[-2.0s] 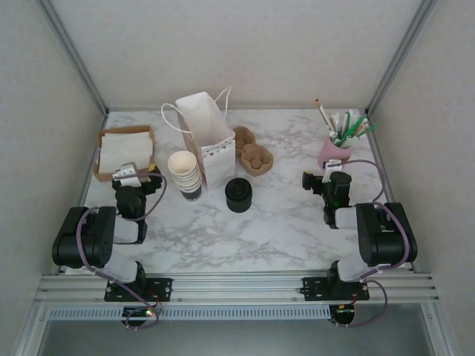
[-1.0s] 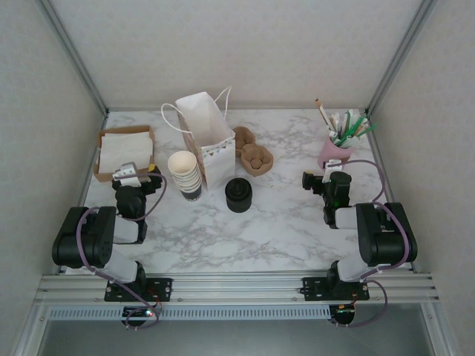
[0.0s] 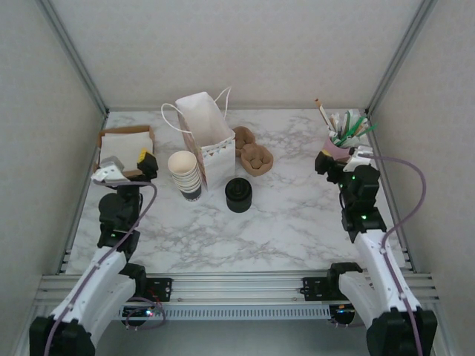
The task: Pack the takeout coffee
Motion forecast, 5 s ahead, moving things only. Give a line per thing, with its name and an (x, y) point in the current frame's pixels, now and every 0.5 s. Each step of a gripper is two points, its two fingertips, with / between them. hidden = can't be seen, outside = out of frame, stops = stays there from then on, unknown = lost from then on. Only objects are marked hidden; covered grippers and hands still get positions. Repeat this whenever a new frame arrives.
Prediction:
paper coffee cup: (183, 167) (183, 167) (183, 167) (183, 167) (183, 167) (183, 167) (178, 169) (173, 171) (166, 174) (150, 178) hidden
stack of paper cups: (186, 177) (186, 177) (186, 177) (186, 177) (186, 177) (186, 177) (178, 179) (171, 181) (166, 183) (157, 188) (159, 188)
robot's left gripper: (115, 156)/(142, 149) (118, 160)/(138, 147) (137, 167)/(157, 153) (149, 166)/(163, 159) (162, 165)/(170, 162) (166, 163)/(169, 163) (165, 163)/(166, 162) (158, 164)/(159, 164) (148, 170)/(153, 168) (136, 170)/(150, 165) (152, 171)/(163, 169)
robot's right gripper: (324, 152)/(351, 158) (320, 163)/(342, 173) (311, 170)/(331, 183) (292, 180)/(308, 186) (266, 192)/(284, 192) (262, 194)/(281, 193) (255, 192)/(273, 191) (217, 192)/(235, 190) (205, 191)/(223, 190) (199, 187)/(216, 188) (186, 186)/(201, 189)

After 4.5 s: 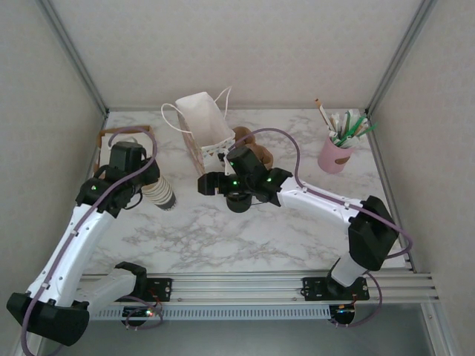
robot's left gripper: (136, 170)/(150, 165) (152, 171)/(163, 169) (162, 173)/(168, 173) (163, 174)/(167, 173) (160, 174)/(167, 173) (162, 174)/(168, 174) (165, 176)/(167, 176) stops
robot's right gripper: (199, 187)/(216, 188) (186, 186)/(201, 189) (183, 185)/(196, 189) (181, 184)/(194, 188) (181, 184)/(194, 188) (182, 185)/(194, 189) (180, 182)/(191, 187) (173, 181)/(181, 185) (174, 183)/(181, 189) (170, 188)/(176, 194) (169, 187)/(174, 193)

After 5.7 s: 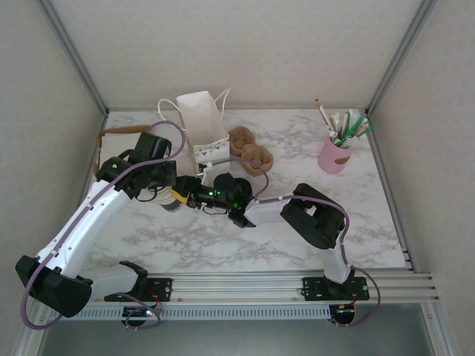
paper coffee cup: hidden (158, 170) (168, 178) (185, 191) (204, 215) (215, 228) (219, 232) stops
robot's left gripper: (168, 173)/(168, 173) (165, 162)/(165, 162) (164, 150)/(164, 150) (171, 164)/(171, 164) (211, 208)/(211, 208) (232, 226)/(233, 226) (232, 228)/(235, 229) (224, 221)/(243, 227) (196, 195)/(222, 194) (186, 205)/(206, 199) (177, 208)/(195, 199)
robot's right gripper: (168, 185)/(172, 192) (172, 188)/(179, 195) (186, 188)/(200, 194) (229, 187)/(252, 190) (265, 191)/(290, 196) (268, 197)/(293, 202) (268, 199)/(293, 205) (268, 199)/(294, 205) (262, 187)/(291, 189) (232, 190)/(260, 181) (223, 192)/(247, 180)

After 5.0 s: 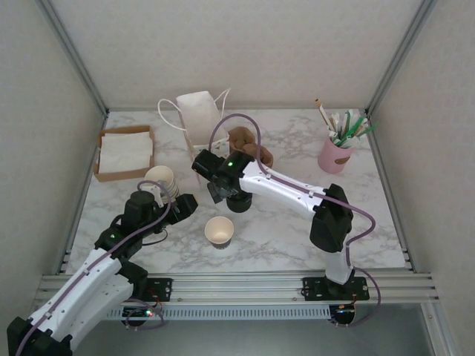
robot's left gripper: (177, 208)/(195, 199) (177, 209)/(195, 199) (177, 209)/(194, 199) (177, 209)/(194, 199) (177, 209)/(194, 199) (177, 209)/(194, 199) (177, 209)/(195, 200) (184, 206)/(194, 200) (185, 207)/(194, 202) (192, 206)/(200, 202) (200, 203)/(207, 200)

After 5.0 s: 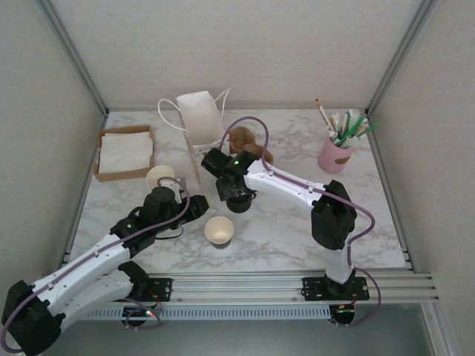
robot's left gripper: (200, 203)/(207, 200) (210, 201)/(215, 199) (216, 205)/(220, 203) (221, 204)/(225, 202) (220, 204)/(223, 202) (221, 205)/(223, 203) (222, 203)/(223, 201) stops

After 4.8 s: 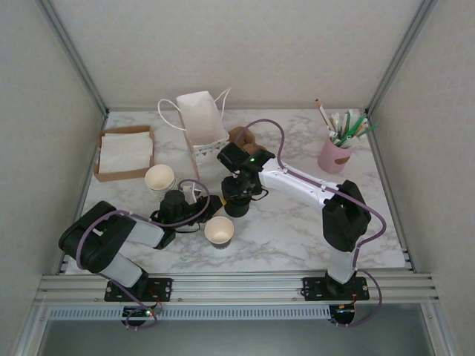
black cup lid: (237, 194) (237, 194) (237, 193) (239, 192) (246, 191) (254, 195) (249, 205) (236, 216) (224, 227) (221, 230) (221, 231)
robot's left gripper: (223, 204)/(225, 201) (223, 204)/(225, 201) (223, 204)/(225, 202) (222, 204)/(225, 201) (221, 194)/(227, 188) (207, 187)/(220, 179) (178, 180)/(195, 174) (161, 186)/(180, 177) (156, 189)/(177, 180) stops
robot's right gripper: (230, 194)/(247, 191) (230, 194)/(247, 192) (231, 194)/(248, 191) (232, 192)/(249, 189) (238, 187)/(256, 185) (248, 191)/(266, 188) (236, 207)/(253, 201) (217, 221)/(234, 211) (216, 229)/(231, 217) (213, 232)/(228, 219) (212, 233)/(227, 221)

